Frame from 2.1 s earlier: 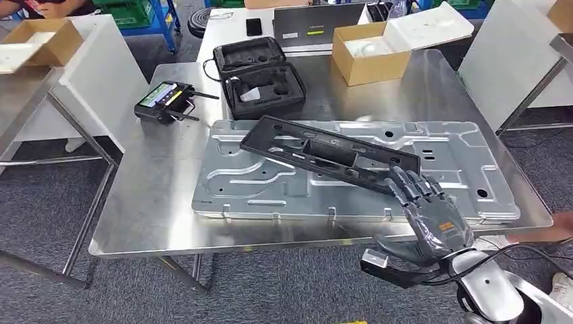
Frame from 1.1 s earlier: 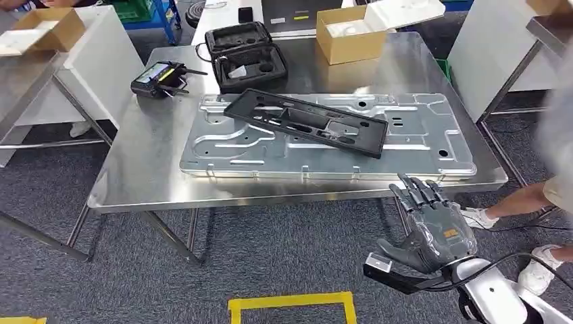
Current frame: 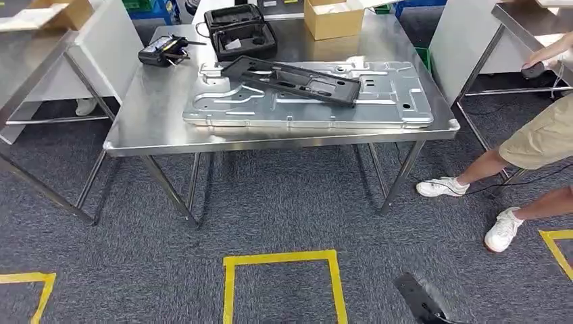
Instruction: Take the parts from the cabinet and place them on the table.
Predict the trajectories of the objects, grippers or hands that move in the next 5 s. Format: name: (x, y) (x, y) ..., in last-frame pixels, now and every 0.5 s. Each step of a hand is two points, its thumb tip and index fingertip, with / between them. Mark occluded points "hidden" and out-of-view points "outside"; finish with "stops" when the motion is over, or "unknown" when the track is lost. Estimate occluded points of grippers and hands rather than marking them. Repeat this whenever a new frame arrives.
human hand: (530, 65)/(522, 69) (528, 75)/(517, 81) (504, 64)/(494, 69) (497, 60)/(488, 65) (497, 59)/(488, 65) (520, 65)/(511, 72) outside outside outside outside outside

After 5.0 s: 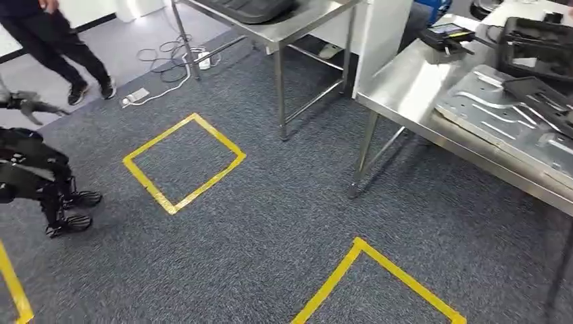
second humanoid robot's hand: (41, 124)/(70, 114) (101, 91)/(123, 84) (152, 75)/(172, 69) (205, 60)/(223, 56) (253, 55)/(270, 52) (306, 54)/(322, 51) (371, 66)/(388, 65) (442, 89)/(460, 90) (514, 113)/(532, 115) outside outside

